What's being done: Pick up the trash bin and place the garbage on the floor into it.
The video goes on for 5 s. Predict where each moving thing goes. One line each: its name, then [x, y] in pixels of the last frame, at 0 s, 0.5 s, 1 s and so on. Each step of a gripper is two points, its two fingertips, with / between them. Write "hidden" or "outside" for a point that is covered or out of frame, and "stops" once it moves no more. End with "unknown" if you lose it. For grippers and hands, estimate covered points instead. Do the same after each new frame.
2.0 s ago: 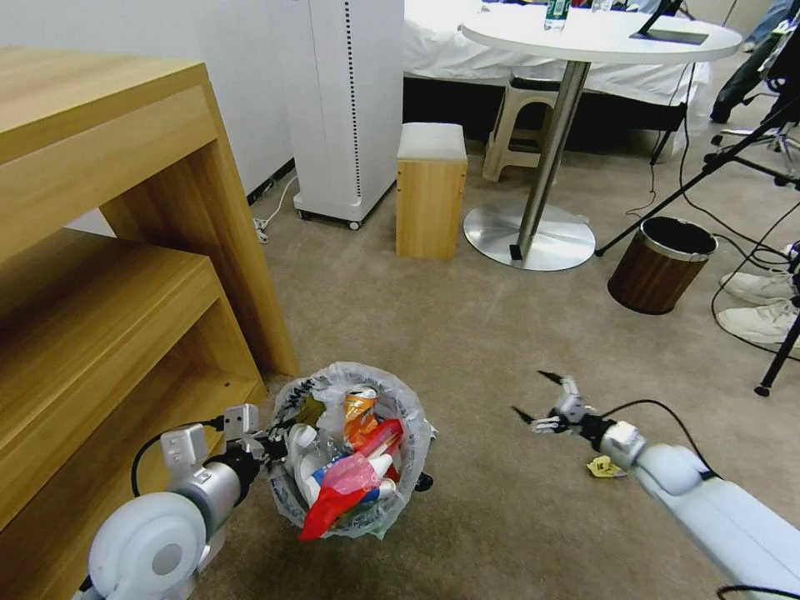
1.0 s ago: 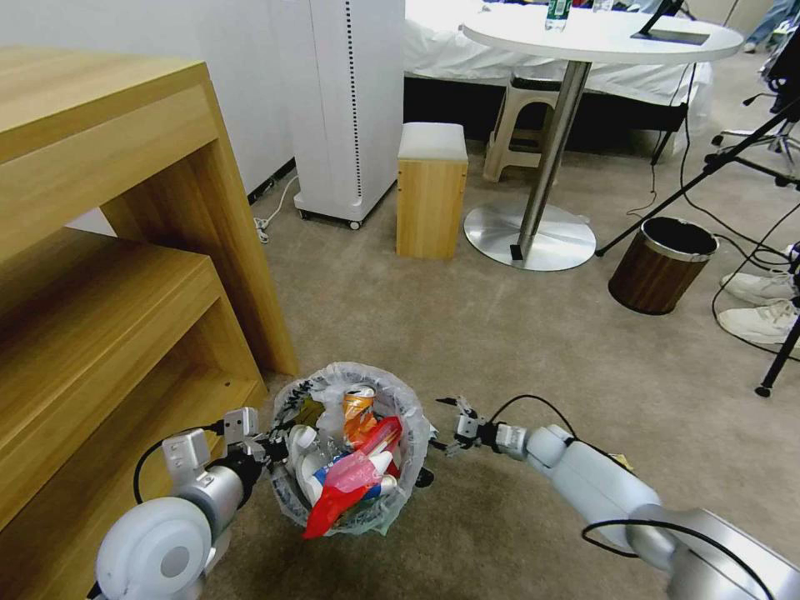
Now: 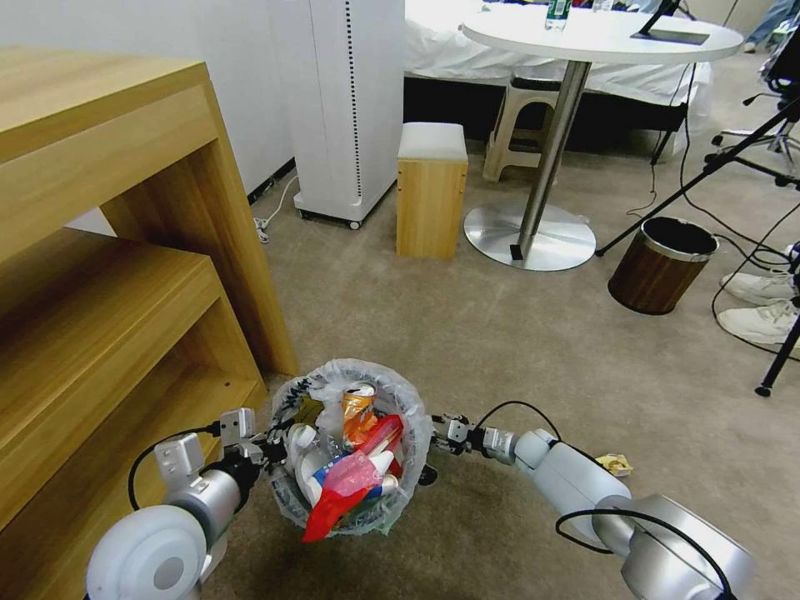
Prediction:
trash bin with plastic liner: [351, 450] [347, 449] [341, 452] [341, 453] [343, 454] [346, 454] [344, 457] [342, 460] [342, 463] [342, 467] [342, 471]
light blue face mask: [416, 430] [420, 428] [432, 417] [404, 393] [369, 407] [343, 442] [361, 454] [373, 453] [377, 454] [382, 455] [387, 457]
robot's left gripper: [293, 424]/[293, 424] [290, 424]/[290, 424] [284, 429]/[284, 429] [286, 432]/[286, 432] [289, 428]/[290, 427] [290, 428]/[290, 428] [289, 431]/[289, 431] [286, 433]/[286, 433] [285, 434]/[285, 434] [280, 433]/[280, 433] [285, 442]/[285, 442]
robot's right gripper: [427, 418]/[422, 434] [425, 427]/[425, 427] [462, 414]/[462, 414] [448, 392]/[448, 392] [388, 385]/[388, 386] [355, 440]/[355, 441] [373, 454]/[373, 455] [389, 440]/[389, 440] [390, 434]/[388, 449] [405, 419]/[398, 474] [416, 401]/[405, 462]

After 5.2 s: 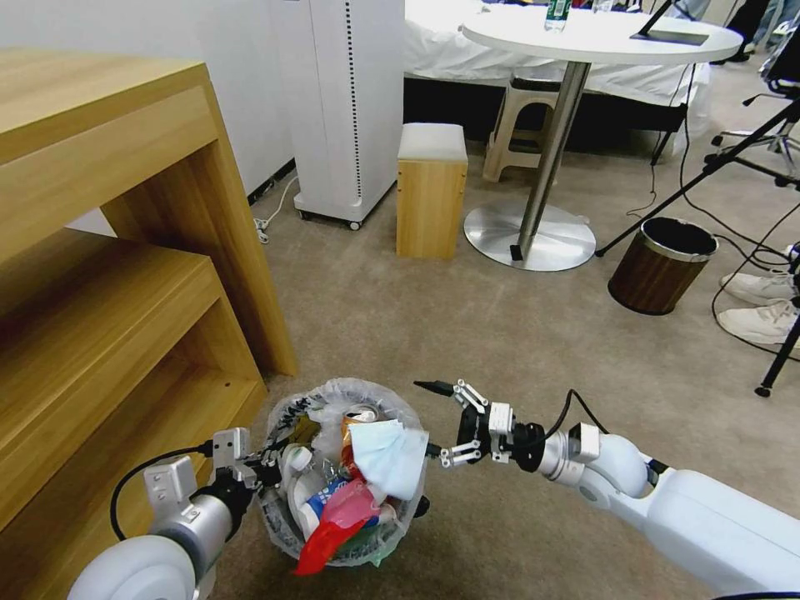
trash bin with plastic liner: [342, 472] [342, 468] [341, 463] [340, 459] [332, 457] stops
light blue face mask: [389, 457] [386, 455] [383, 453] [380, 450] [370, 449] [369, 447] stops
robot's left gripper: [287, 444]/[287, 444] [289, 436]/[289, 436] [290, 429]/[290, 429] [286, 428]/[286, 428] [278, 430]/[279, 430] stops
robot's right gripper: [418, 386]/[404, 441] [418, 380]/[403, 431] [417, 381]/[404, 426] [416, 382]/[403, 426] [454, 349]/[437, 387] [545, 321]/[518, 346] [586, 366]/[546, 372] [587, 388]/[545, 390] [623, 403]/[578, 392] [621, 406]/[578, 389] [631, 428]/[589, 405]

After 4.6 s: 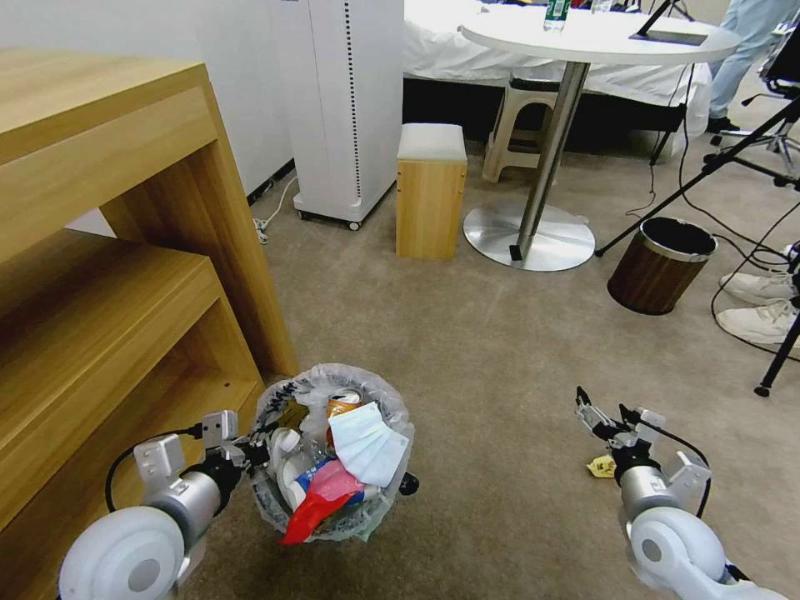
robot's right gripper: [622, 407]/[580, 389] [635, 434]/[594, 409] [630, 452]/[593, 426] [634, 459]/[598, 432] [640, 462]/[605, 435] [645, 463]/[610, 434] [654, 484]/[618, 453] [649, 502]/[614, 470] [638, 512]/[605, 480] [632, 503]/[599, 472] [624, 493]/[592, 464]

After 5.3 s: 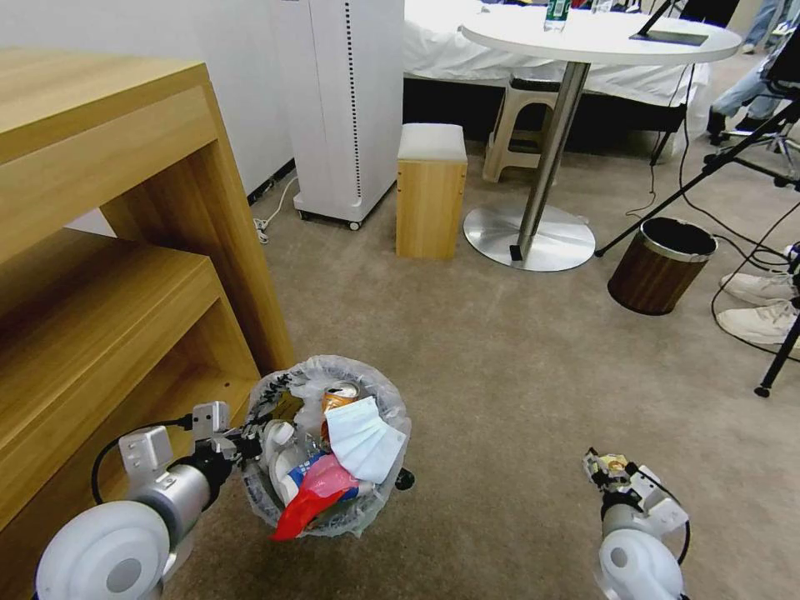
robot's right gripper: [623, 480]/[592, 450] [610, 471]/[584, 440] [590, 464]/[568, 431] [585, 470]/[562, 438] [575, 471]/[552, 440] [581, 461]/[560, 433] [590, 454]/[568, 427] [609, 456]/[587, 428] [638, 451]/[613, 422] [667, 467]/[640, 435] [671, 484]/[645, 452]

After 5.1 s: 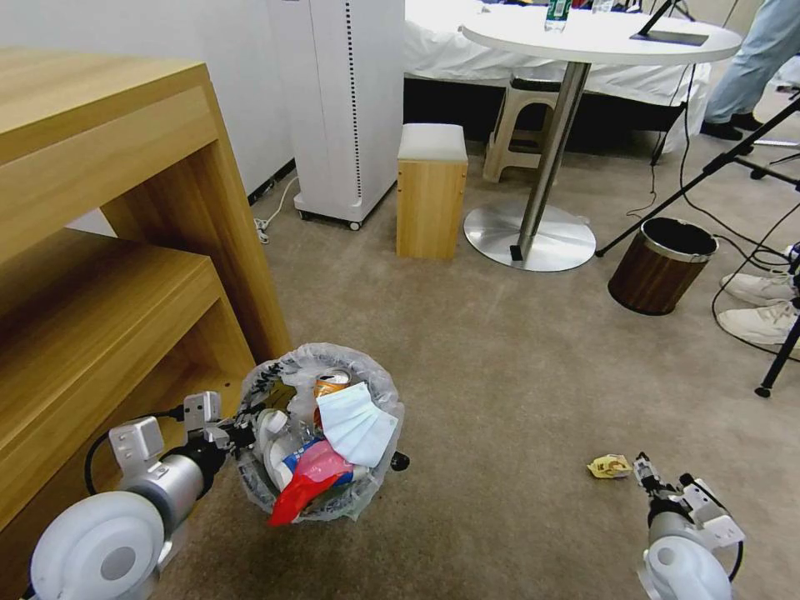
robot's right gripper: [671, 486]/[644, 454] [658, 498]/[633, 466] [643, 500]/[620, 470] [623, 496]/[601, 468] [621, 484]/[600, 456] [628, 479]/[606, 452] [624, 477]/[605, 453] [622, 476]/[605, 455] [617, 473]/[603, 457] [615, 472]/[605, 461] [612, 472]/[608, 468]

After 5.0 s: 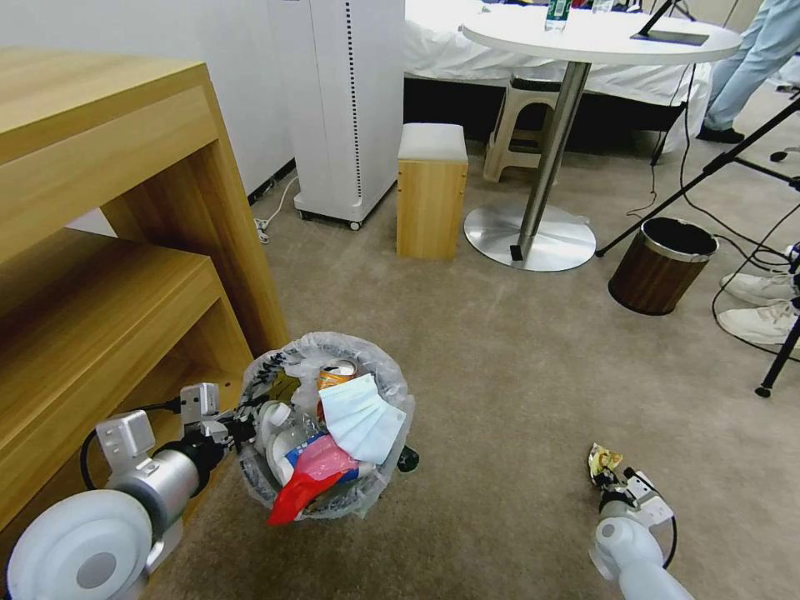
trash bin with plastic liner: [326, 427] [325, 426] [324, 431] [322, 435] [324, 438] [325, 445] [328, 447] [326, 467] [325, 487] [331, 497] [335, 495]
light blue face mask: [361, 419] [360, 416] [359, 423] [358, 425] [360, 427] [361, 432] [364, 435] [367, 460] [370, 485] [376, 497] [381, 494]
yellow snack wrapper: [605, 462] [609, 462] [612, 436] [620, 379] [606, 329] [538, 318] [486, 329] [465, 342] [444, 355] [399, 351] [350, 360]
robot's left gripper: [267, 400]/[267, 400] [266, 400]/[267, 400] [266, 406]/[266, 405] [264, 411]/[265, 411] [265, 415]/[266, 415] [267, 421]/[267, 421] [268, 424]/[268, 424] [270, 434]/[271, 434] [271, 445]/[271, 445] [277, 453]/[277, 453] [279, 450]/[279, 450]
robot's right gripper: [612, 472]/[608, 468] [612, 470]/[611, 469] [614, 448]/[614, 448] [620, 383]/[619, 383] [599, 330]/[599, 330] [535, 320]/[535, 320] [492, 329]/[492, 330] [461, 349]/[461, 349] [451, 355]/[451, 355] [408, 347]/[408, 347] [361, 362]/[361, 362]

